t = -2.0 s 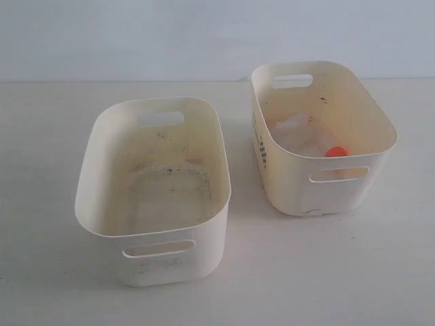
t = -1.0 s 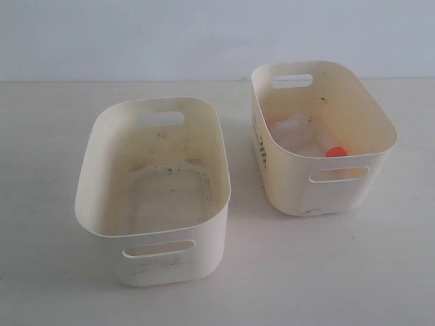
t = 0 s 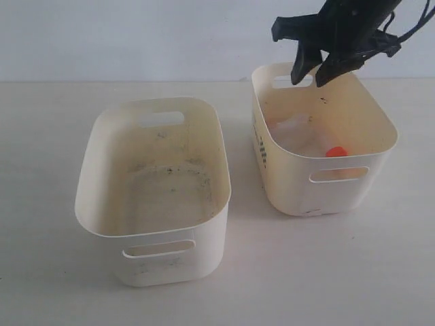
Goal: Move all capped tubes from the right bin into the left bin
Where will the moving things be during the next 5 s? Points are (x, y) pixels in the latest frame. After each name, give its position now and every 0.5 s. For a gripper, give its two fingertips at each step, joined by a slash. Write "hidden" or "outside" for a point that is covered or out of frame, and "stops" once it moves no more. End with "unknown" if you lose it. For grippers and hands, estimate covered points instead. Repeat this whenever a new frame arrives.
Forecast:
blue-capped clear tube: (291, 144) (291, 144) (291, 144) (291, 144) (291, 144) (291, 144) (291, 144) (293, 146) (302, 140) (307, 90) (249, 94)
robot's right gripper: (290, 77)/(316, 80) (281, 95)/(315, 104) (269, 117)/(301, 127) (274, 124)/(305, 133) (282, 133)/(300, 138) (297, 135)/(297, 135) (278, 125)/(325, 134) (281, 143)/(321, 150) (291, 152)/(309, 155) (316, 55)/(339, 58) (195, 63)/(218, 68)

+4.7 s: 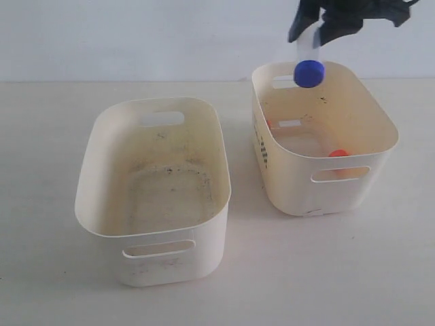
blue-capped clear tube: (309, 58) (210, 117) (172, 164) (175, 202) stops
robot's right gripper: (283, 36)/(306, 42) (155, 92)/(180, 94) (134, 122)/(179, 124) (268, 63)/(268, 63) (311, 93)/(330, 90) (313, 123)/(327, 121) (305, 142)/(336, 136) (294, 141)/(343, 132) (298, 156)/(347, 146) (311, 157)/(341, 151) (321, 156)/(358, 144)

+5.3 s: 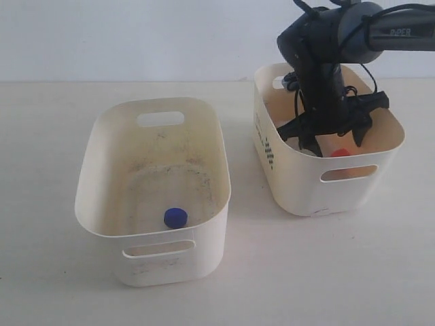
blue-capped clear tube: (175, 202) (175, 202) (175, 202) (175, 202) (175, 202) (175, 202) (175, 202) (175, 202) (175, 202) (183, 200) (197, 198)
orange-capped clear tube: (334, 146) (333, 146) (329, 146) (319, 143) (318, 143) (317, 144) (316, 144) (321, 142) (349, 84) (304, 101) (258, 166)
scuffed white bin: (155, 190) (155, 190) (155, 190) (155, 190) (155, 190) (155, 190) (155, 190) (155, 190) (155, 190) (161, 190) (171, 191)
robot's right gripper: (319, 154)/(356, 142) (312, 168)/(348, 158) (322, 166)/(339, 161) (323, 155)/(333, 153) (302, 149)/(336, 141) (305, 159)/(339, 152) (304, 155)/(333, 149) (312, 156)/(333, 151) (331, 94)/(358, 87) (186, 83)/(221, 82) (147, 179)/(179, 172)

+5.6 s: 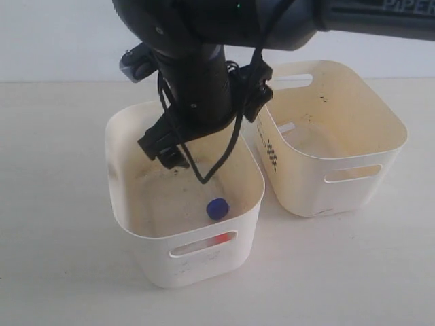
robot's right gripper: (185, 159)/(245, 116) (180, 138)/(244, 98) (225, 91)/(229, 88) (320, 76)/(324, 76) (303, 99)/(306, 99) (302, 110)/(306, 109) (304, 119)/(308, 119) (294, 111)/(298, 110) (293, 106)/(294, 106) (292, 114)/(296, 114) (280, 116)/(306, 117)

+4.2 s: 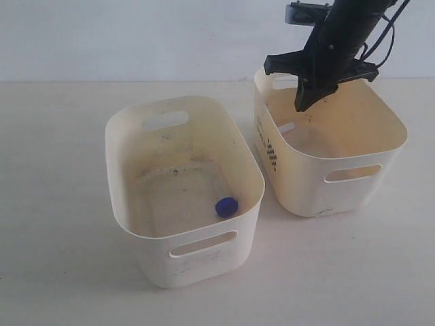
orange-capped labelled tube: (284, 129) (284, 129) (284, 129) (284, 130) (287, 133) (295, 128) (306, 105) (318, 83) (274, 111) (168, 200) (149, 220)
robot's right gripper: (297, 106)/(297, 106) (281, 111)/(303, 112) (274, 114)/(309, 116) (270, 120)/(309, 124) (273, 129)/(302, 134) (280, 132)/(296, 135) (296, 120)/(313, 120) (306, 89)/(325, 89) (268, 41)/(292, 43) (134, 153)/(189, 144) (229, 38)/(229, 37)

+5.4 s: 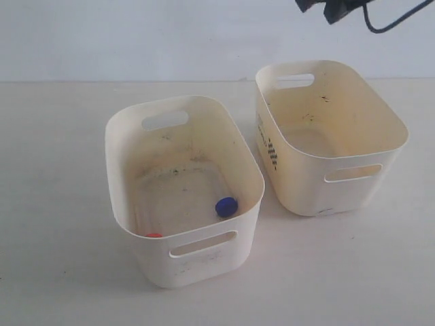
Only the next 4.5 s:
white bin with checkered print: (328, 139) (328, 139) (328, 139) (328, 139) (328, 139) (328, 139) (327, 138) (326, 138) (323, 136) (319, 134)
robot's right gripper: (326, 21)/(326, 20) (330, 85)/(330, 85) (336, 72)/(336, 72) (353, 66)/(355, 66) (375, 111)/(403, 104) (378, 124)/(406, 117) (379, 139)/(396, 135) (385, 136)/(386, 136) (383, 131)/(384, 131) (378, 129)/(378, 129)

